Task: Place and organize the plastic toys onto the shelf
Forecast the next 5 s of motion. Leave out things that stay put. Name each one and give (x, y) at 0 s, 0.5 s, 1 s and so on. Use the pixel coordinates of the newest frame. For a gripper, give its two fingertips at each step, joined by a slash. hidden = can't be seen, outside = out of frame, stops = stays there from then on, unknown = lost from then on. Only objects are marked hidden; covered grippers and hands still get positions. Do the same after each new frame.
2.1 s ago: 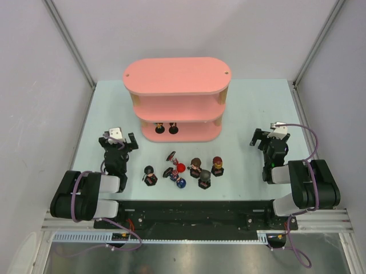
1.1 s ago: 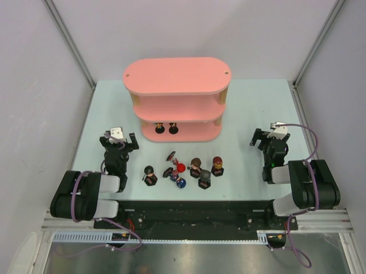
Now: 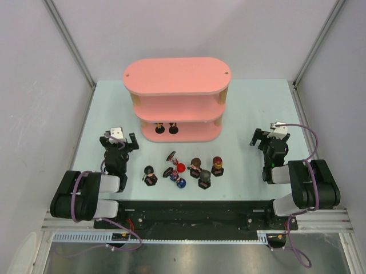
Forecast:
robot's left gripper: (114, 135)/(132, 133) (114, 135)/(132, 133) (114, 135)/(132, 133) (114, 135)/(132, 133) (110, 128)/(129, 124) (108, 121)/(127, 115) (110, 127)/(128, 121) (118, 135)/(134, 128) (134, 141)/(153, 138) (139, 157)/(156, 158) (142, 162)/(157, 162)
robot's right gripper: (256, 132)/(275, 135) (256, 132)/(275, 135) (256, 132)/(275, 135) (256, 132)/(275, 135) (256, 132)/(275, 135) (254, 125)/(273, 128) (250, 117)/(270, 123) (244, 127)/(261, 134) (238, 133)/(256, 139) (233, 134)/(251, 138) (232, 135)/(249, 138)

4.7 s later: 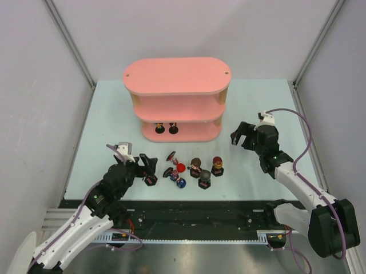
robot's left gripper: (140, 158)/(156, 158) (144, 166)/(160, 167) (141, 172)/(157, 171) (141, 172)/(155, 171) (141, 173)/(155, 172) (142, 173)/(155, 172) (143, 173)/(154, 173) (143, 173)/(154, 172) (144, 171)/(155, 171) stops

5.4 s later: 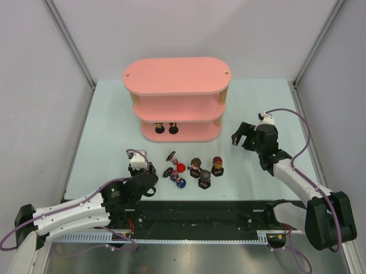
black-haired red-suited figurine: (150, 174) (155, 159) (157, 144) (151, 130) (145, 116) hidden hidden hidden hidden hidden hidden
robot's left gripper: (146, 169)/(154, 169) (150, 159)/(158, 159) (146, 138)/(155, 137) (139, 122)/(148, 119) (134, 110)/(143, 107) (128, 80)/(137, 75) (128, 65)/(137, 60) (134, 62)/(142, 55) (133, 61)/(141, 54) (134, 65)/(142, 59) (132, 67)/(139, 61)

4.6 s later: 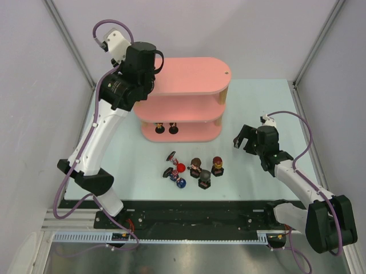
robot's left gripper: (134, 67)/(141, 60) (130, 67)/(138, 61) (130, 68)/(138, 62) (129, 70)/(142, 60) (128, 70)/(145, 57) (122, 65)/(143, 50) (107, 104)/(128, 94) (134, 145)/(153, 141) (143, 147)/(161, 144) stops
robot's right gripper: (235, 140)/(252, 145) (235, 140)/(252, 146) (235, 140)/(252, 146) (235, 140)/(252, 146) (235, 141)/(252, 146) (236, 141)/(253, 146) (234, 140)/(250, 146) (229, 142)/(246, 146) (223, 150)/(239, 151) (214, 161)/(231, 160) (212, 162)/(226, 160)

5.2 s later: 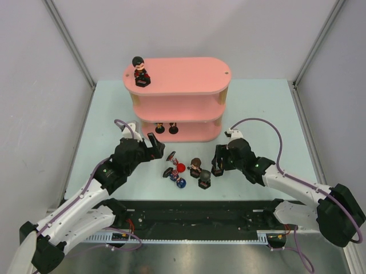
red and gold Iron Man figurine: (217, 166) (217, 166) (218, 164) (219, 137) (216, 117) (211, 112) (209, 109) stops
robot's right gripper: (213, 162)/(224, 160) (213, 161)/(221, 160) (215, 159)/(223, 158) (218, 129)/(226, 129) (214, 111)/(223, 110) (208, 108)/(217, 107) (207, 103)/(216, 103) (204, 103)/(213, 103) (203, 102)/(212, 102) (202, 102)/(211, 102) (200, 102)/(213, 102)

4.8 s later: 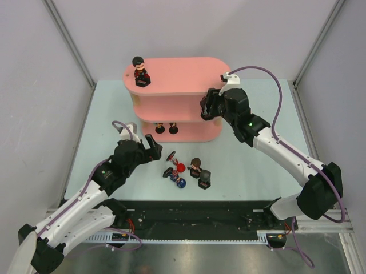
robot's left gripper: (143, 150)/(161, 146) (143, 150)/(161, 146) (142, 149)/(160, 146) (142, 150)/(160, 146) (147, 151)/(164, 149) (175, 164)/(192, 171) (196, 171)/(211, 178) (197, 173)/(212, 179) (199, 174)/(213, 179) (202, 175)/(210, 178) (202, 175)/(210, 178)
robot's right gripper: (201, 102)/(212, 102) (199, 103)/(213, 102) (197, 101)/(215, 100) (202, 103)/(221, 102) (215, 129)/(233, 128) (223, 136)/(242, 137) (236, 129)/(254, 132) stops

